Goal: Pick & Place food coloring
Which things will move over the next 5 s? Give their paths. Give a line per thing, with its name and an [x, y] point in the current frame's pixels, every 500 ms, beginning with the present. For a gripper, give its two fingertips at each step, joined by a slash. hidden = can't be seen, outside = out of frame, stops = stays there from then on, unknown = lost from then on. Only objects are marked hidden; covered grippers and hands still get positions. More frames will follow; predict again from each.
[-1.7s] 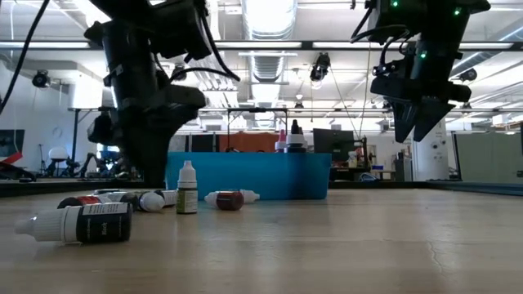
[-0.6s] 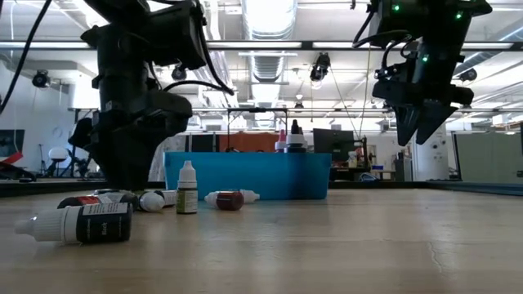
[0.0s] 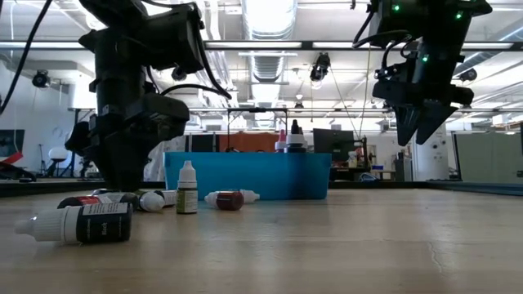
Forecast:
small dark dropper bottle: [114, 195] [165, 135] hidden hidden hidden hidden hidden hidden hidden hidden hidden
robot's left gripper: [128, 204]/[131, 203] [146, 158]/[147, 157] [218, 114]/[226, 111] [169, 113]/[172, 104] [136, 156]/[116, 154] [126, 178]/[101, 176] [116, 198]/[88, 197] [123, 208]/[102, 212] [117, 207]/[107, 208] [160, 135]/[159, 135] [220, 114]/[224, 114]
robot's right gripper: [402, 146]/[419, 144] [403, 146]/[419, 144] [403, 146]/[419, 144] [404, 147]/[419, 146] [401, 140]/[421, 148] [421, 134]/[448, 145] stops

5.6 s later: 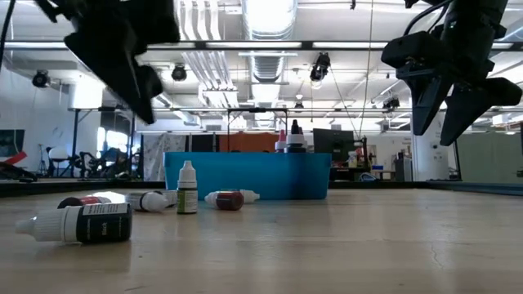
red-labelled food coloring bottle: [87, 207] [87, 207] [85, 207] [72, 211] [60, 214] [67, 214] [77, 213] [91, 212] [120, 212] [149, 212] [152, 211]
robot's left gripper: [153, 122]/[143, 108] [89, 171]/[103, 157] [71, 206]/[96, 193] [101, 209]/[138, 195] [111, 187]/[127, 173] [84, 173]/[49, 165] [87, 205]/[53, 206] [98, 207]/[60, 211] [113, 226]/[71, 239] [134, 218]/[110, 229] [130, 216]/[106, 225]
robot's right gripper: [419, 137]/[444, 145] [424, 145]/[452, 153] [430, 152]/[458, 159] [461, 184]/[486, 184] [467, 190]/[491, 190] [460, 189]/[485, 190] [457, 188]/[483, 191] [458, 189]/[484, 191] [463, 190]/[491, 193] [468, 193]/[497, 195] [469, 194]/[498, 196]

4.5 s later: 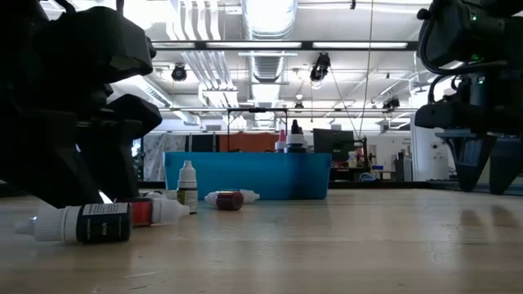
red-labelled food coloring bottle: [149, 212] [152, 211] [150, 211] [150, 211] [152, 211] [157, 179] [208, 125] hidden hidden hidden hidden
robot's left gripper: [134, 218]/[110, 229] [130, 216]/[106, 225] [147, 201]/[134, 204] [156, 221]/[143, 226] [158, 222]/[148, 229] [160, 201]/[155, 205] [213, 102]/[215, 101] [220, 119]/[228, 115] [159, 145]/[174, 137] [157, 182]/[171, 179] [104, 160]/[115, 154]
robot's right gripper: [468, 193]/[497, 195] [469, 194]/[498, 196] [470, 195]/[499, 197] [471, 195]/[500, 197] [472, 195]/[500, 197] [473, 196]/[500, 198] [475, 197]/[503, 199] [483, 199]/[511, 201] [480, 201]/[508, 203] [460, 195]/[489, 202] [316, 128]/[324, 148]

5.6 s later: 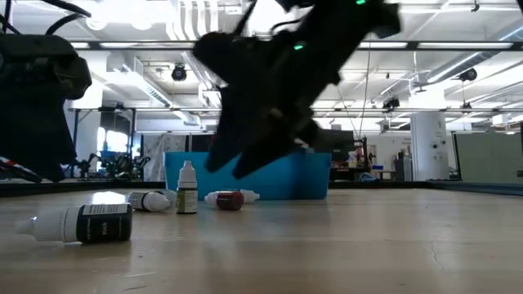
black food coloring bottle: [77, 224] [77, 224] [77, 224] [77, 224] [77, 224] [77, 224] [77, 224] [82, 224] [98, 224] [101, 223] [116, 219]
small dark red bottle: [225, 200] [226, 200] [229, 171] [232, 123] [234, 85] hidden hidden hidden hidden hidden hidden
robot's left gripper: [58, 176]/[70, 164] [68, 174]/[79, 161] [78, 169]/[89, 156] [81, 167]/[92, 154] [87, 163]/[99, 150] [83, 163]/[91, 148] [65, 194]/[38, 179] [83, 230]/[56, 219] [74, 218]/[45, 208] [89, 207]/[79, 184] [100, 235]/[98, 226]
robot's right gripper: [213, 169]/[237, 175] [201, 196]/[225, 194] [212, 204]/[225, 204] [216, 202]/[221, 202] [225, 72]/[233, 76] [228, 39]/[247, 52] [332, 53]/[348, 64] [423, 93]/[440, 98] [452, 129]/[476, 129] [467, 136]/[492, 133] [495, 156]/[519, 149]

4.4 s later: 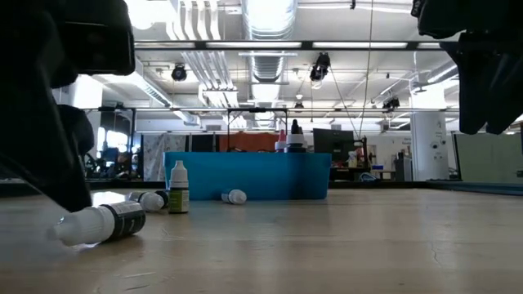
black food coloring bottle: [98, 224] [113, 220] [113, 217] [141, 216] [158, 214] [161, 213] [161, 213] [169, 195] [187, 150] [227, 78] hidden
robot's left gripper: [72, 208]/[55, 184] [107, 231]/[106, 216] [97, 233]/[90, 232] [118, 228]/[115, 230] [122, 231]/[120, 231] [133, 226]/[124, 230] [154, 219]/[145, 224] [160, 228]/[151, 233] [169, 185]/[168, 185] [231, 95]/[234, 94] [216, 126]/[225, 123]
robot's right gripper: [466, 132]/[491, 131] [494, 156]/[518, 149] [494, 158]/[518, 151] [494, 160]/[519, 152] [497, 161]/[521, 153] [521, 173]/outside outside outside outside [514, 177]/outside [440, 175]/[456, 176]

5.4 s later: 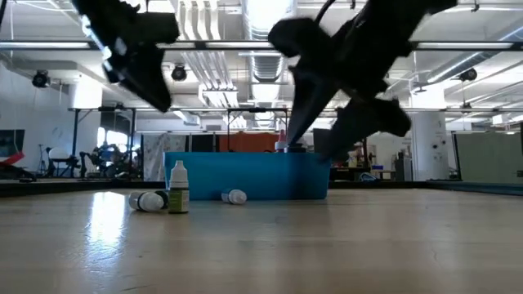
small white-capped bottle: [234, 197] [234, 197] [232, 196] [231, 196] [229, 189] [227, 170] hidden hidden hidden hidden hidden
robot's left gripper: [169, 110]/[174, 107] [126, 123]/[126, 119] [127, 113]/[127, 108] [122, 114]/[123, 109] [122, 115]/[123, 110] [122, 115]/[123, 111] [114, 121]/[115, 117] [162, 109]/[165, 102] [151, 149]/[164, 139] [176, 118]/[186, 101] [190, 141]/[193, 140]
robot's right gripper: [290, 144]/[318, 160] [232, 150]/[265, 163] [220, 186]/[255, 189] [230, 200]/[259, 199] [229, 200]/[239, 200] [227, 176]/[236, 176] [219, 103]/[234, 108] [279, 102]/[294, 100] [357, 121]/[359, 117] [403, 127]/[408, 128] [420, 141]/[428, 137]

